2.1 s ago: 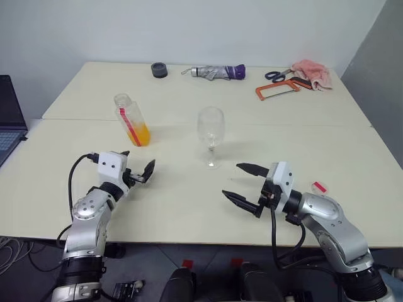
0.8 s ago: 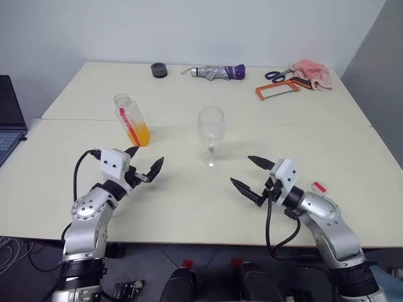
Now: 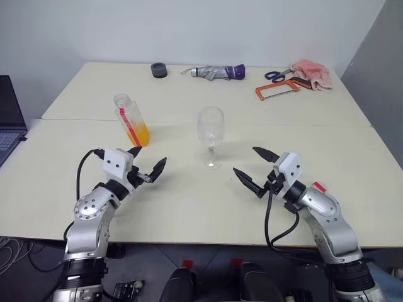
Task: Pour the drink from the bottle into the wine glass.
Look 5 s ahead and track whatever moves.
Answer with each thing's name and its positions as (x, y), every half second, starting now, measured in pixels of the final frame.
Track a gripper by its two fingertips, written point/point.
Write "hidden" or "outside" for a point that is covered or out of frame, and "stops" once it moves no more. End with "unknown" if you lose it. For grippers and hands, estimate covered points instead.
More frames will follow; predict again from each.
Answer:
left gripper: (142, 146)/(167, 157) (142, 145)/(167, 157) (142, 145)/(167, 157) (142, 145)/(166, 156) (127, 142)/(154, 150) (116, 141)/(143, 146) (113, 142)/(141, 146) (111, 137)/(139, 141) (109, 130)/(137, 134) (109, 125)/(137, 130) (110, 122)/(138, 127)
right gripper: (253, 148)/(233, 167) (254, 147)/(235, 166) (256, 147)/(236, 166) (257, 147)/(237, 165) (250, 149)/(231, 169) (242, 153)/(225, 174) (238, 155)/(222, 177) (236, 155)/(221, 179) (234, 155)/(219, 180) (231, 154)/(216, 179) (230, 153)/(215, 178)

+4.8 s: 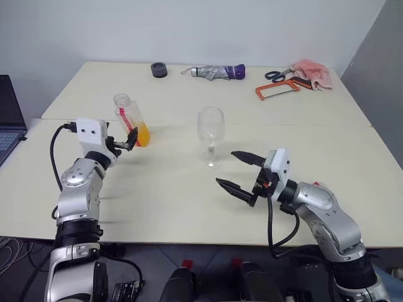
clear bottle with orange drink: (132, 121) (132, 121) (132, 121) (132, 121) (132, 121) (132, 121) (132, 121) (132, 120) (133, 120) (143, 118) (164, 110)
left gripper: (109, 123)/(137, 127) (112, 121)/(139, 126) (115, 120)/(142, 125) (117, 118)/(144, 122) (118, 116)/(144, 120) (118, 114)/(145, 118) (118, 113)/(145, 118) (121, 113)/(141, 116) (123, 113)/(140, 116) (131, 111)/(150, 113) (153, 103)/(172, 107)
right gripper: (230, 153)/(215, 178) (229, 152)/(213, 178) (227, 152)/(212, 178) (226, 152)/(211, 178) (225, 152)/(211, 179) (222, 150)/(207, 177) (220, 151)/(205, 178) (219, 151)/(205, 179) (219, 151)/(205, 179) (222, 150)/(207, 177) (232, 140)/(214, 164)

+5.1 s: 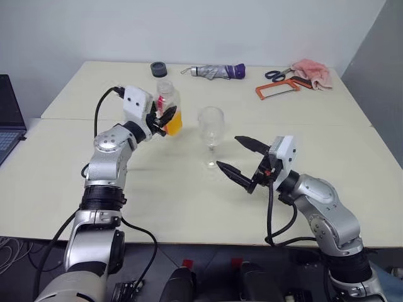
clear bottle with orange drink: (169, 108) (182, 96) (185, 88) (185, 84) (186, 81) (184, 79) (183, 77) (183, 74) (183, 78) (158, 106) (141, 126)
left gripper: (158, 101)/(176, 106) (178, 84)/(193, 99) (192, 77)/(193, 98) (193, 76)/(190, 95) (194, 75)/(190, 93) (193, 73)/(188, 91) (191, 72)/(186, 89) (191, 68)/(185, 86) (190, 70)/(189, 89) (152, 98)/(164, 106) (129, 123)/(149, 127)
right gripper: (234, 137)/(216, 161) (244, 127)/(224, 150) (244, 126)/(223, 148) (242, 127)/(222, 150) (240, 128)/(219, 151) (240, 128)/(219, 152) (239, 129)/(219, 152) (239, 130)/(219, 153) (239, 130)/(219, 153) (222, 139)/(206, 169) (214, 147)/(201, 178)

